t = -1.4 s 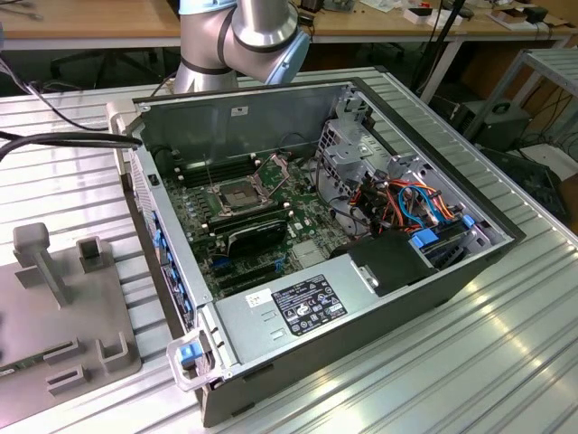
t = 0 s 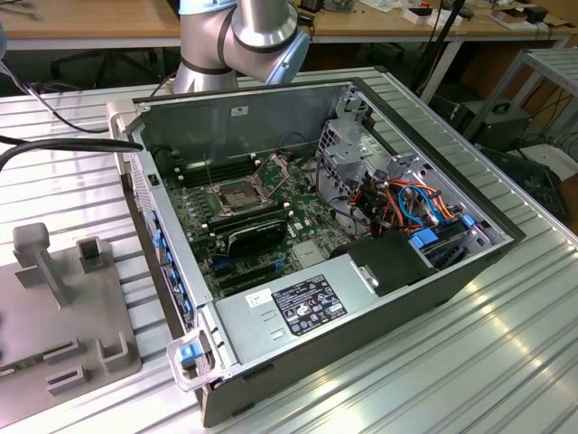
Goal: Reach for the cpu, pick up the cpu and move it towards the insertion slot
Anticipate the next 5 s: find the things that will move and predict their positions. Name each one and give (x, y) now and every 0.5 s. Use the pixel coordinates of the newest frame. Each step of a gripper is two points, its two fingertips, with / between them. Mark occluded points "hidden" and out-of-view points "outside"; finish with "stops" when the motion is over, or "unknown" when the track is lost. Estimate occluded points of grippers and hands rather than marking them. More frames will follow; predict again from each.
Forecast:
gripper: outside outside outside outside outside outside outside stops

